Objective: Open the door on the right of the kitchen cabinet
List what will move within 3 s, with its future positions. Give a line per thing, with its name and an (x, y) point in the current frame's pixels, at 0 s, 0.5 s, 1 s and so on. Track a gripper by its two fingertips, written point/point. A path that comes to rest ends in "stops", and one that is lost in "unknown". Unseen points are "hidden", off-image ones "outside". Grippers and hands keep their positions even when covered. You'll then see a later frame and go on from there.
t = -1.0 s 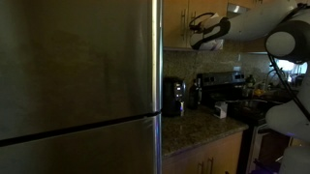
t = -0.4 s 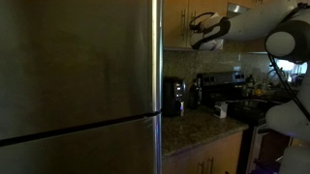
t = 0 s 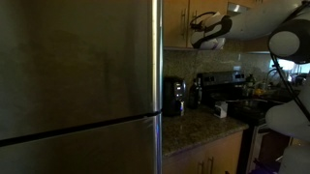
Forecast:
wooden cabinet door: (207, 23) (214, 23) (219, 23) (223, 23) (226, 23) (235, 23) (241, 23)
gripper: (195, 27)/(195, 27) (209, 25)/(209, 25) (219, 23)/(219, 23) (228, 22)/(228, 22) (229, 21)/(228, 21) (264, 9)/(264, 9) (307, 24)/(304, 24)

